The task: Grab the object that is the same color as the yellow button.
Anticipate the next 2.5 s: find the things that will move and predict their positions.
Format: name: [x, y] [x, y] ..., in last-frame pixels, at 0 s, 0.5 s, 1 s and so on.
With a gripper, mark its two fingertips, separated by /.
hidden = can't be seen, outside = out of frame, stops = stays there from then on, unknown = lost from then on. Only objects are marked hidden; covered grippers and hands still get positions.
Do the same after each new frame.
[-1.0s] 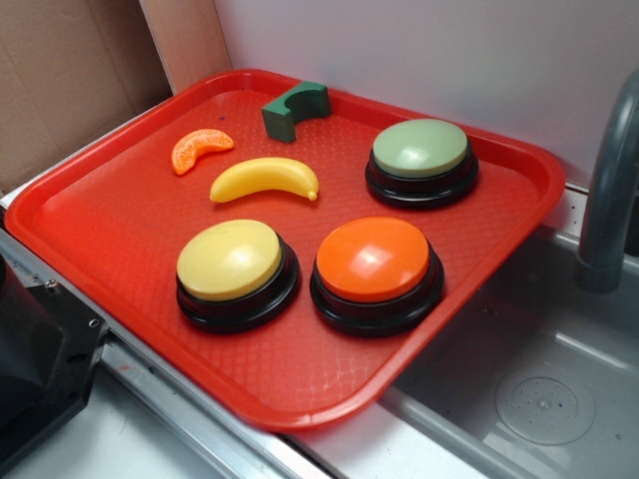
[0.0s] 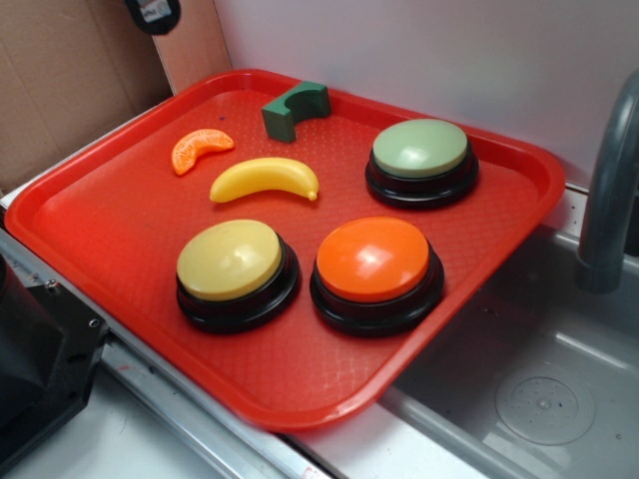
yellow toy banana: [264, 178] [264, 178] [257, 168] [242, 143] [227, 118] [215, 99]
robot's right gripper: outside/[172, 24] [214, 59]/[225, 103] [254, 133]/[264, 179] [263, 170]/[270, 215] [256, 173]/[264, 202] [191, 84]/[224, 107]

